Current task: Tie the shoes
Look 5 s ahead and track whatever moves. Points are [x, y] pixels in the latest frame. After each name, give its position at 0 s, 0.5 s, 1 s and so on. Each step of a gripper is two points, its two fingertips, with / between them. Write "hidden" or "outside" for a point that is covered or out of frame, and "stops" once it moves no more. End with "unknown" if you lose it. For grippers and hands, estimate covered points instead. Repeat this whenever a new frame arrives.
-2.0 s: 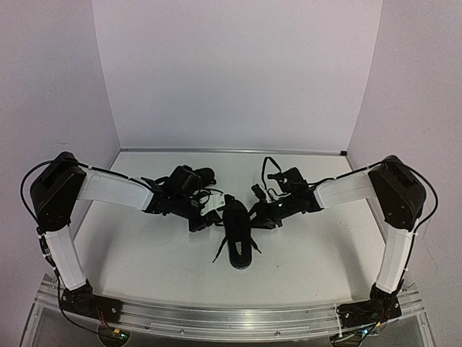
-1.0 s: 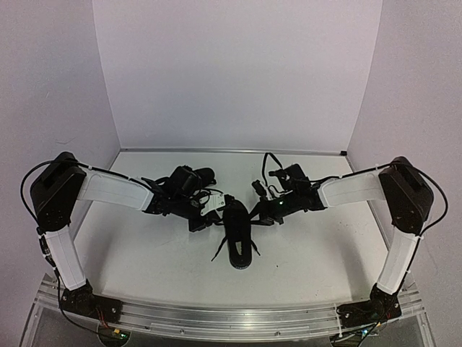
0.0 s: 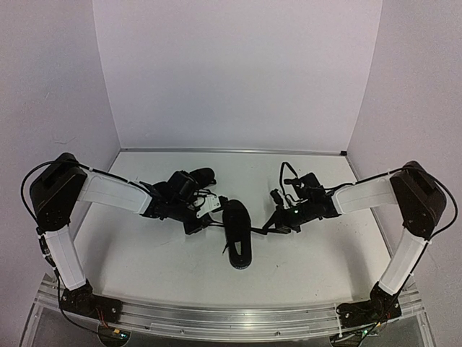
left gripper: [212, 223]/[212, 224] [211, 223]/[211, 225] [216, 225]/[216, 226] [224, 226]/[223, 229] [229, 226]/[229, 229] [230, 225]/[230, 227] [228, 225]/[228, 227] [221, 227]/[221, 228] [211, 229]/[211, 230] [204, 230]/[204, 232] [197, 233]/[197, 235]
right gripper: [263, 228]/[263, 230] [267, 229]/[268, 230] [266, 228]/[266, 229] [262, 226]/[263, 227] [262, 226]/[263, 227] [262, 226]/[263, 227] [260, 226]/[262, 229] [258, 225]/[260, 228] [255, 223]/[257, 227] [252, 221]/[255, 225] [250, 219]/[251, 222]

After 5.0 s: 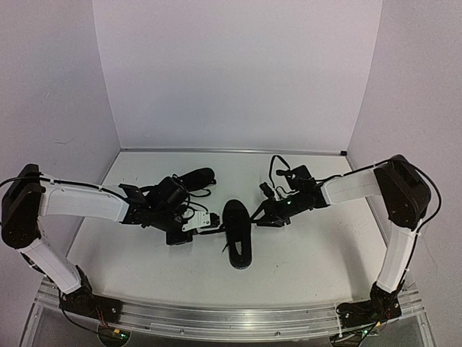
left gripper: [197, 233]/[197, 235] [197, 233]/[197, 235] [198, 234]/[198, 236] [199, 234]/[199, 235] [201, 233]/[201, 234] [202, 234]/[202, 237] [217, 246]/[216, 249] [227, 248]/[227, 251] [231, 240]/[231, 242] [242, 231]/[242, 233] [242, 233]/[242, 236]

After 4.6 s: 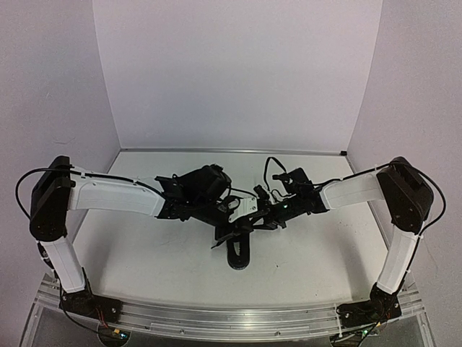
left gripper: [244, 230]/[244, 232] [242, 233]/[241, 236] [239, 237]/[239, 241] [223, 212]/[222, 217] [222, 218]/[222, 222] [223, 220]/[223, 224] [224, 226]/[224, 229] [223, 226]/[223, 228] [221, 217]/[220, 219] [218, 219]/[217, 221] [216, 220]/[215, 222]
right gripper: [248, 225]/[249, 227] [248, 225]/[249, 227] [248, 225]/[249, 227] [249, 226]/[249, 228] [250, 229]/[250, 231] [250, 229]/[250, 231] [250, 229]/[250, 231] [250, 229]/[251, 231] [254, 229]/[255, 230] [261, 232]/[261, 233] [264, 231]/[265, 233]

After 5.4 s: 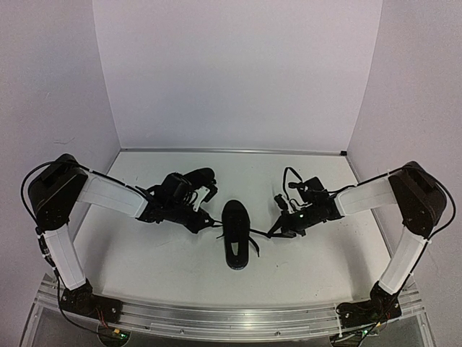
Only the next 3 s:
left gripper: [215, 221]/[214, 223] [214, 215]/[213, 218] [212, 219]/[211, 221] [213, 220]/[212, 223] [214, 219]/[213, 223] [212, 221]/[210, 225] [210, 230]/[208, 234]
right gripper: [268, 233]/[269, 235] [271, 229]/[271, 231] [272, 229]/[273, 231] [268, 229]/[269, 231] [264, 229]/[265, 232] [263, 219]/[265, 222] [263, 214]/[265, 218]

